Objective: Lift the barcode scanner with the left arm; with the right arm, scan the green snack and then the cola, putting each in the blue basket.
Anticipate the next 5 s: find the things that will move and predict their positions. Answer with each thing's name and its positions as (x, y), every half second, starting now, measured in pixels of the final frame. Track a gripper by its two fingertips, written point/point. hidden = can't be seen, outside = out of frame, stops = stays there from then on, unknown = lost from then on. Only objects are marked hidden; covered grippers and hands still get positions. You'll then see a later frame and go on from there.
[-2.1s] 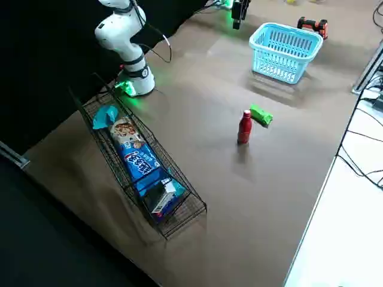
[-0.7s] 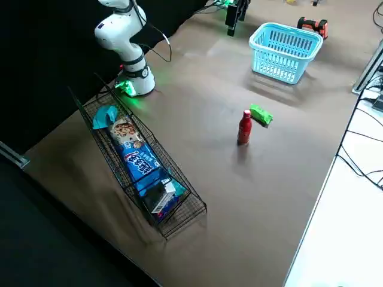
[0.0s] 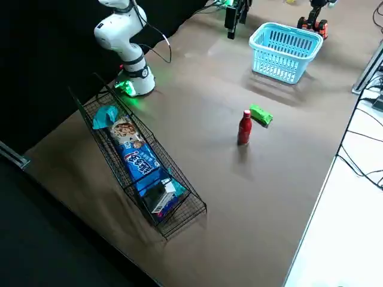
black and orange barcode scanner: (314, 27) (314, 27) (314, 26) (317, 21) (320, 16) (322, 11) hidden hidden hidden hidden (311, 1)
left gripper: (230, 38)/(242, 23) (230, 38)/(242, 23) (231, 37)/(242, 23) (231, 38)/(243, 23) (232, 38)/(244, 23) (234, 41)/(245, 26) (240, 56)/(251, 41) (250, 80)/(259, 66) (259, 104)/(266, 91) (260, 116)/(266, 103) (256, 117)/(263, 107)
right gripper: (309, 28)/(313, 21) (308, 29)/(312, 22) (309, 29)/(312, 22) (311, 24)/(315, 17) (314, 18)/(318, 13) (316, 14)/(320, 9) outside outside outside outside outside

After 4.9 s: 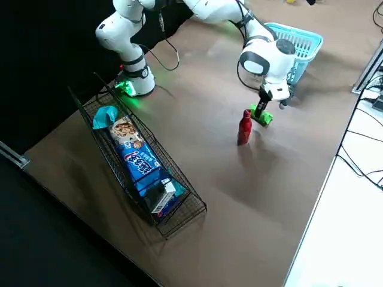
black and orange barcode scanner: (311, 1) (311, 1) (314, 1) (320, 1) (325, 1) (324, 3) (322, 5) stops
green snack pack: (261, 115) (261, 115) (266, 99) (272, 75) (279, 50) (293, 29) (304, 17) (305, 17) (303, 19) (297, 26) (291, 33)
left gripper: (256, 117)/(263, 106) (255, 116)/(261, 109) (260, 100)/(265, 94) (267, 77)/(272, 71) (275, 54)/(280, 48) (287, 32)/(292, 26) (295, 20)/(300, 14) (296, 19)/(301, 14) (295, 22)/(300, 16) (290, 28)/(295, 23) (285, 35)/(290, 29)

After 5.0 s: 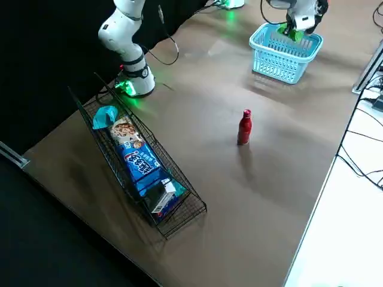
black and orange barcode scanner: (320, 5) (322, 4) (325, 3) (325, 3) (325, 4) (325, 4) (325, 4) (322, 4) (318, 5) (310, 5) (301, 6)
green snack pack: (291, 33) (285, 51) (279, 69) hidden hidden hidden hidden hidden (278, 71) stops
red cola bottle: (245, 128) (245, 128) (245, 128) (245, 128) (245, 128) (245, 128) (245, 127) (253, 101) (266, 58) (276, 35) (286, 20)
left gripper: (285, 35)/(290, 29) (280, 52)/(284, 46) (275, 70)/(277, 62) (262, 92)/(263, 84) (248, 114)/(249, 107) (243, 119)/(247, 111) (243, 117)/(247, 112) (252, 91)/(255, 86) (266, 47)/(268, 43) (275, 24)/(278, 20) (283, 8)/(286, 5)

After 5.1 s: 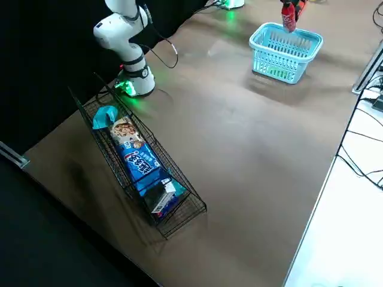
black and orange barcode scanner: (298, 7) (307, 6) (316, 5) (320, 7) (317, 14) (314, 19) (311, 23) (308, 26) stops
red cola bottle: (288, 16) (282, 23) (275, 31) (271, 38) (270, 44) (269, 47) stops
left gripper: (285, 4)/(288, 1) (280, 11)/(283, 8) (275, 19)/(278, 16) (271, 27)/(274, 23) (270, 33)/(273, 29) (269, 38)/(272, 34) (269, 39)/(272, 35) (269, 41)/(272, 36) (269, 41)/(274, 35) (270, 41)/(277, 33) (268, 40)/(278, 30)

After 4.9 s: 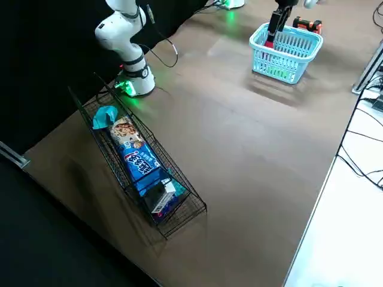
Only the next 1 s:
left gripper: (270, 41)/(279, 31) (256, 37)/(266, 26) (242, 34)/(254, 21)

